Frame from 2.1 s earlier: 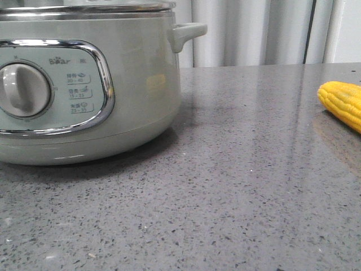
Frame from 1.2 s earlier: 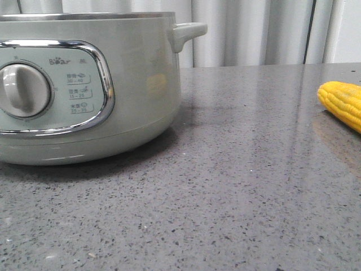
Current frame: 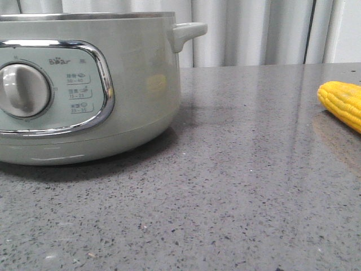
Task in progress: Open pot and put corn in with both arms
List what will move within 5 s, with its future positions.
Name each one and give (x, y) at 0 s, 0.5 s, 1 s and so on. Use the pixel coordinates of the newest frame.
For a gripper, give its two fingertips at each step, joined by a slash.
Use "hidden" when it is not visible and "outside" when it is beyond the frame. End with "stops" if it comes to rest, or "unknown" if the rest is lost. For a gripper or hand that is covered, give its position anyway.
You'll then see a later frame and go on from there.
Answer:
yellow corn cob: (346, 105) (346, 105) (346, 105) (345, 105) (344, 104) hidden (82, 6) hidden hidden hidden hidden
right gripper: outside outside outside (338, 80)/(360, 74) (342, 115)/(359, 103) outside outside outside outside outside outside

